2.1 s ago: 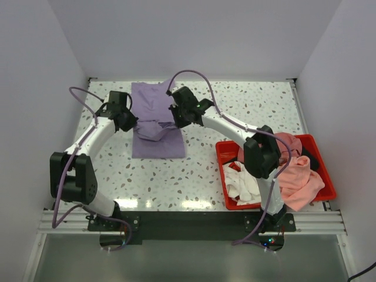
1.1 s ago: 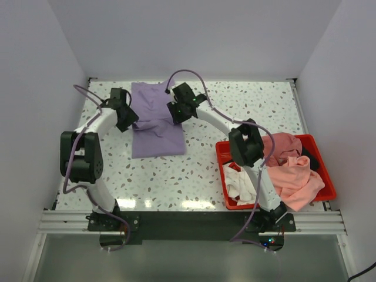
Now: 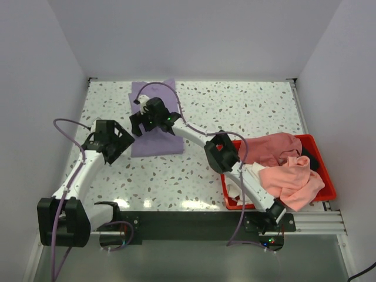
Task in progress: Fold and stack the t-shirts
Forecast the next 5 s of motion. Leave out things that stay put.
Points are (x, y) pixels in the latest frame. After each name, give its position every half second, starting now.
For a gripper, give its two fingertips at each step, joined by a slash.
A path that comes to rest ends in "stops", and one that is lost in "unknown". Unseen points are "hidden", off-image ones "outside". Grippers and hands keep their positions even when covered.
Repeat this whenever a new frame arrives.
purple t-shirt: (156, 120) (156, 119) (156, 119) (156, 119) (156, 120) (160, 127) (170, 142) (171, 149) (169, 148) (168, 147) (170, 143)
robot's left gripper: (118, 156)/(133, 141) (121, 158)/(135, 144) (129, 157)/(136, 151) (133, 152)/(133, 152) (133, 152)/(133, 152) (137, 163)/(137, 163) (132, 163)/(132, 163) (125, 157)/(125, 157) (126, 145)/(126, 145) (132, 133)/(132, 133) (141, 120)/(141, 120)
robot's right gripper: (132, 132)/(145, 123) (135, 122)/(149, 113) (176, 143)/(194, 138) (181, 155)/(193, 153) (179, 152)/(180, 151) (188, 162)/(188, 162) (194, 173)/(194, 173) (190, 178)/(190, 178) (190, 167)/(190, 167) (194, 154)/(194, 154) (197, 139)/(197, 139)

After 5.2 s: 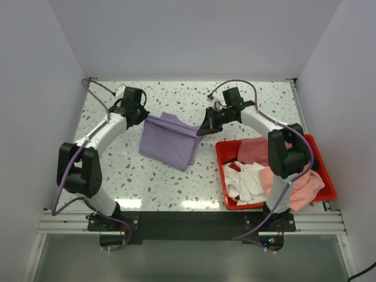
purple t-shirt: (170, 141) (175, 137) (177, 136) (178, 135) (179, 133) (181, 131) (181, 131) (181, 131) (181, 131) (177, 129) (151, 121)
robot's left gripper: (144, 116)/(144, 116) (151, 112)/(152, 111) (145, 111)/(160, 102) (154, 114)/(169, 106) (157, 127)/(171, 120) (156, 128)/(171, 120) (145, 115)/(162, 110) (149, 125)/(164, 124) (158, 126)/(165, 126) (160, 123)/(160, 123) (133, 116)/(134, 116)
robot's right gripper: (198, 135)/(198, 135) (201, 129)/(202, 129) (199, 114)/(212, 118) (183, 125)/(197, 127) (186, 119)/(201, 122) (184, 117)/(200, 118) (192, 119)/(209, 116) (214, 138)/(233, 135) (227, 144)/(248, 142) (231, 147)/(252, 144) (230, 145)/(251, 142)

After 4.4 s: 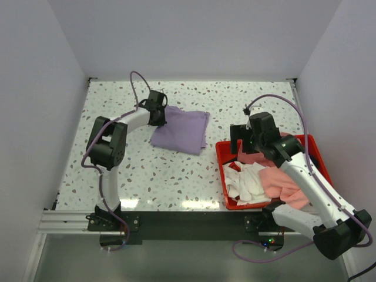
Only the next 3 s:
purple t-shirt: (181, 130) (154, 123) (132, 113) (114, 107) (107, 105) stops
robot's left gripper: (161, 124)/(161, 124) (138, 118)/(139, 118) (109, 106)/(109, 106) (92, 97)/(92, 97) (74, 92)/(93, 90) (104, 88)/(124, 78) (135, 158)/(155, 152)
robot's right gripper: (230, 147)/(252, 144) (230, 145)/(252, 142) (229, 143)/(250, 140) (229, 137)/(250, 135) (229, 135)/(251, 133) (234, 139)/(256, 139) (239, 149)/(261, 150)

